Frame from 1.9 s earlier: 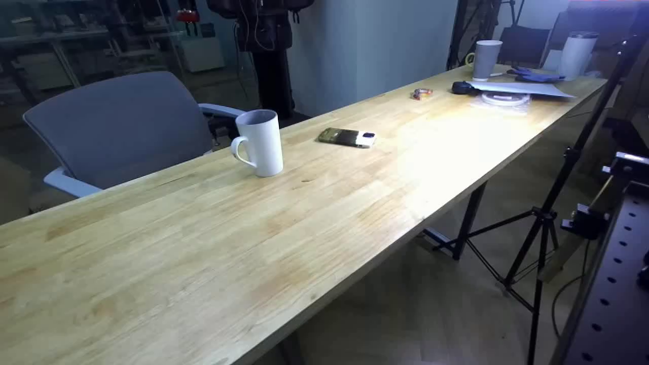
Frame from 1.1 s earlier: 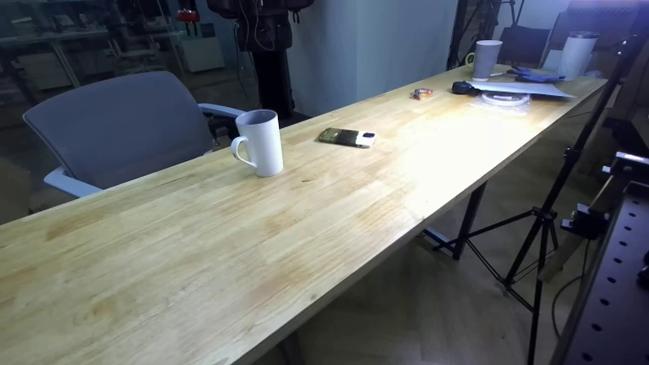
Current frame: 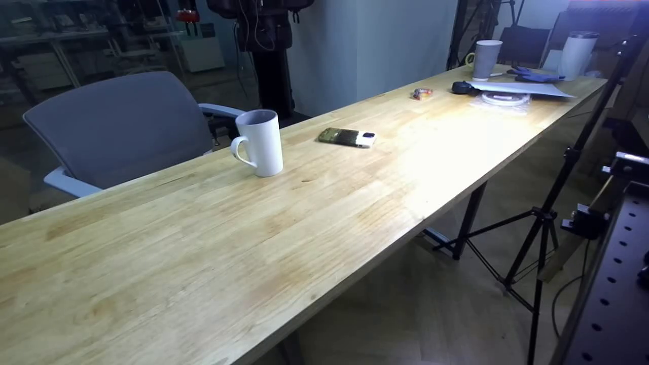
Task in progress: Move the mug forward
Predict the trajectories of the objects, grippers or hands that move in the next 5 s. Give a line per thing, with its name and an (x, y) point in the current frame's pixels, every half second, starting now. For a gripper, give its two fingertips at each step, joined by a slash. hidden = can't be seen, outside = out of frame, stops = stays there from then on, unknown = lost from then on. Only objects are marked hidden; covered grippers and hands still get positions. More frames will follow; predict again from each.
gripper: outside outside outside outside (318, 1)/(275, 6) (315, 3)/(272, 10) (311, 3)/(269, 9) (311, 3)/(269, 9) (311, 5)/(269, 12) (300, 40)/(258, 49) (295, 64)/(255, 77)

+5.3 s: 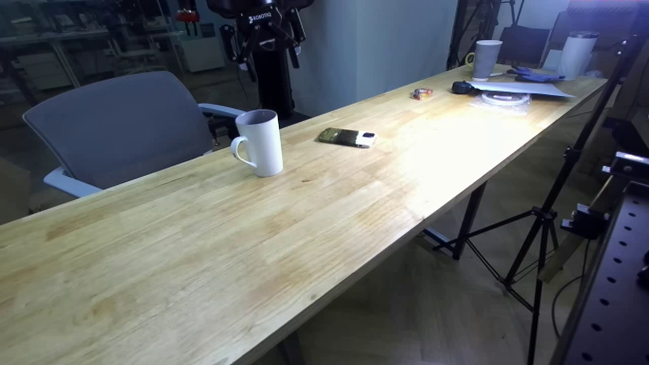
gripper: (295, 69)/(256, 82) (289, 71)/(251, 84) (290, 83)/(252, 94) (292, 94)/(254, 105) (293, 100)/(254, 111) (294, 109)/(256, 119) (286, 112)/(247, 121) (282, 115)/(243, 122) (285, 115)/(246, 120) (291, 126)/(252, 132) (296, 138)/(269, 144)

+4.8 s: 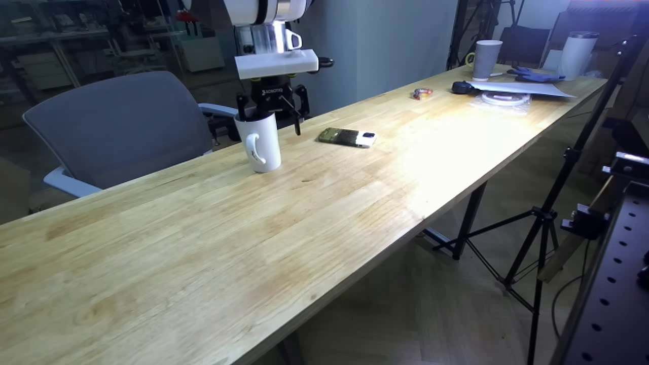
white mug with logo: (260, 139) (260, 141) (260, 129) (261, 114) (262, 102) (269, 110) (275, 118) (272, 140) (273, 147) (279, 145) (286, 154)
gripper: (297, 135)/(262, 141) (291, 140)/(275, 144) (287, 137)/(283, 138) (288, 115)/(284, 116) (280, 98)/(277, 99) (282, 99)/(279, 100) (296, 115)/(292, 117) (294, 138)/(290, 140) (294, 145)/(291, 146) (301, 141)/(297, 143) (308, 150)/(304, 151)

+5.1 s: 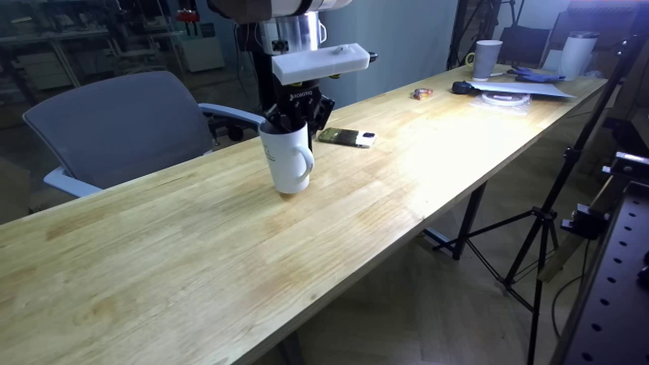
gripper: (308, 152)/(305, 153) (310, 159)/(307, 160) (311, 159)/(307, 161) (321, 143)/(297, 152) (321, 117)/(284, 132) (309, 84)/(270, 98) (311, 59)/(271, 72) (300, 46)/(258, 59) (273, 36)/(225, 46) (272, 43)/(218, 51) (295, 47)/(241, 59)

